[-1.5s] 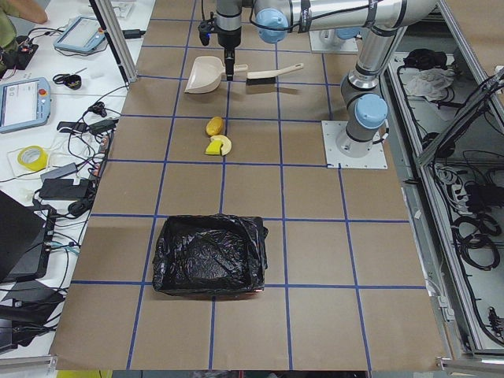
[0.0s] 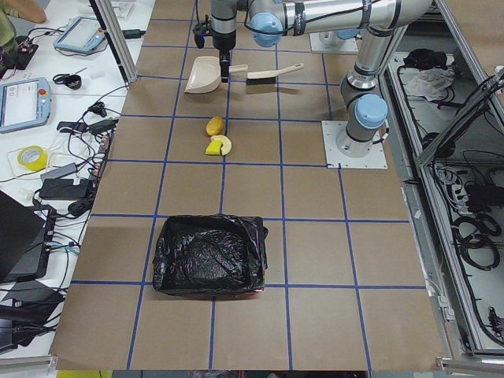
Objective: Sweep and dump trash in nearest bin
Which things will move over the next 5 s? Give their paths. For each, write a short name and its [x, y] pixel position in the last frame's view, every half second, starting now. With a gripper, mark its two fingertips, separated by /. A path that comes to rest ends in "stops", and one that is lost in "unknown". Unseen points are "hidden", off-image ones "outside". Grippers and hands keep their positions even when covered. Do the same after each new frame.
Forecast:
beige dustpan: [209, 74] [209, 74] [209, 74] [209, 74] [209, 74] [209, 74] [209, 73] [210, 72] [210, 71] [203, 69] [191, 67]
robot's left gripper: [225, 83]/[225, 66] [206, 80]/[206, 64] [203, 69]/[205, 54] [205, 66]/[208, 52] [211, 67]/[215, 54] [219, 74]/[224, 62] [226, 76]/[231, 65] [230, 77]/[234, 68] [233, 74]/[234, 69] [231, 71]/[233, 67] [211, 73]/[214, 69]
robot's right gripper: outside [248, 2]/outside [245, 7]/outside [259, 30]/[259, 20] [276, 57]/[274, 46] [287, 67]/[284, 57] [286, 72]/[283, 63] [284, 75]/[281, 67] [286, 76]/[285, 70] [287, 76]/[286, 72] [284, 72]/[283, 69]

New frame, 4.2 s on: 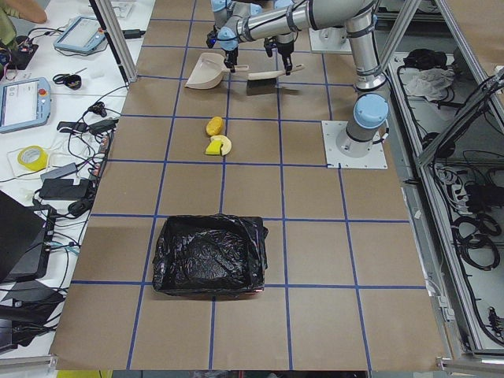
beige dustpan: [210, 71] [199, 68] [187, 68] [184, 105] [182, 142] [187, 164] [200, 172] [213, 180] stops
hand brush with black bristles: [270, 76] [268, 75] [266, 73] [252, 69] [237, 64] [230, 72] [229, 91] [228, 110] [224, 121] [219, 132] [214, 143]
yellow sponge: [213, 148] [213, 148] [213, 148] [213, 148] [213, 148] [213, 148] [213, 148] [213, 148] [212, 153] [211, 158] [210, 164]
curved pale croissant: [222, 143] [222, 143] [222, 143] [222, 143] [222, 143] [222, 143] [222, 143] [222, 143] [222, 149] [222, 154] [221, 159]
robot's left gripper: [233, 74]/[235, 69] [225, 69]/[227, 65] [202, 81]/[205, 77] [195, 121]/[200, 116] [198, 161]/[207, 157] [196, 189]/[205, 187] [200, 193]/[209, 193] [202, 196]/[210, 196] stops
robot's right gripper: [287, 76]/[286, 71] [286, 75]/[285, 72] [282, 69]/[281, 65] [269, 60]/[269, 57] [254, 63]/[254, 60] [238, 79]/[239, 76] [245, 94]/[246, 91] [245, 111]/[246, 107] [235, 128]/[237, 124] [235, 137]/[237, 134] [233, 147]/[235, 144]

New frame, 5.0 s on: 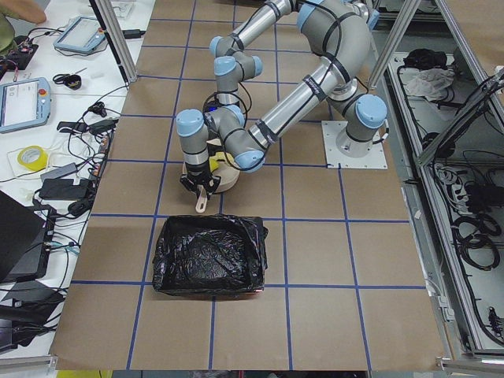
beige dustpan: [210, 179] [210, 178] [209, 177] [208, 176] [203, 170] [199, 164] [190, 175] [182, 187] [188, 224] [188, 252] [178, 263]
hand brush with black bristles: [214, 144] [216, 150] [218, 154] [219, 159] [211, 135] [203, 109] [219, 88] [236, 67] [249, 66] [259, 67] [265, 72]
orange-yellow oval bread roll: hidden hidden hidden [191, 165] [187, 160] [182, 154] [181, 165] [181, 175] [191, 211] [198, 234] hidden
yellow sponge: [210, 164] [207, 169] [206, 170] [206, 172] [201, 167] [197, 162] [193, 174] [190, 188] [198, 226] [199, 251] [186, 252]
curved pale croissant: [221, 159] [222, 165] [222, 168] [222, 170] [219, 162] [216, 153] hidden hidden hidden hidden hidden
robot's left gripper: [200, 198]/[209, 199] [200, 199]/[208, 199] [200, 198]/[208, 199] [199, 198]/[208, 198] [197, 195]/[206, 195] [195, 189]/[203, 189] [197, 194]/[207, 193] [207, 216]/[217, 212] [222, 257]/[232, 252] [219, 293]/[230, 287] [206, 303]/[218, 299]
robot's right gripper: [233, 148]/[235, 145] [235, 155]/[237, 153] [235, 160]/[237, 158] [235, 161]/[237, 159] [231, 144]/[234, 144] [223, 117]/[225, 116] [231, 84]/[232, 82] [256, 70]/[257, 67] [271, 68]/[272, 65] [280, 71]/[280, 68] [284, 73]/[284, 70]

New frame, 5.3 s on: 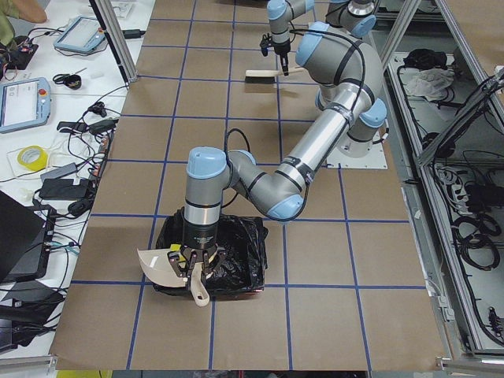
beige dustpan: [172, 269] [178, 269] [183, 269] [185, 258] [170, 209] [155, 161] [144, 115] [161, 95] [180, 80] [195, 75] [200, 74]
yellow sponge: [179, 253] [183, 251] [188, 250] [191, 249] stops
robot's left gripper: [190, 289]/[202, 287] [186, 289]/[200, 287] [186, 280]/[199, 280] [179, 273]/[193, 274] [165, 232]/[179, 234] [161, 170]/[172, 170] [168, 126]/[176, 124] [189, 98]/[193, 94] [209, 86]/[211, 81] [222, 76]/[224, 71] [228, 74]/[229, 70]
robot's right gripper: [285, 76]/[285, 73] [285, 79]/[284, 72] [279, 77]/[278, 66] [272, 52]/[271, 40] [254, 13]/[253, 1] outside outside stops

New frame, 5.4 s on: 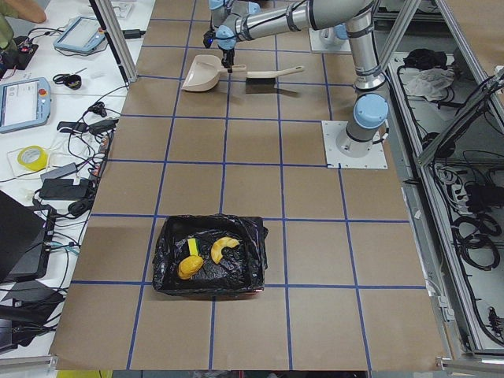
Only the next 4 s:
robot's left gripper: [230, 74]/[232, 70] [231, 73]/[232, 69] [232, 72]/[233, 68] [233, 72]/[234, 67] [228, 69]/[230, 58] [208, 74]/[209, 60] [199, 88]/[202, 73] [204, 80]/[207, 63] [211, 74]/[214, 58]

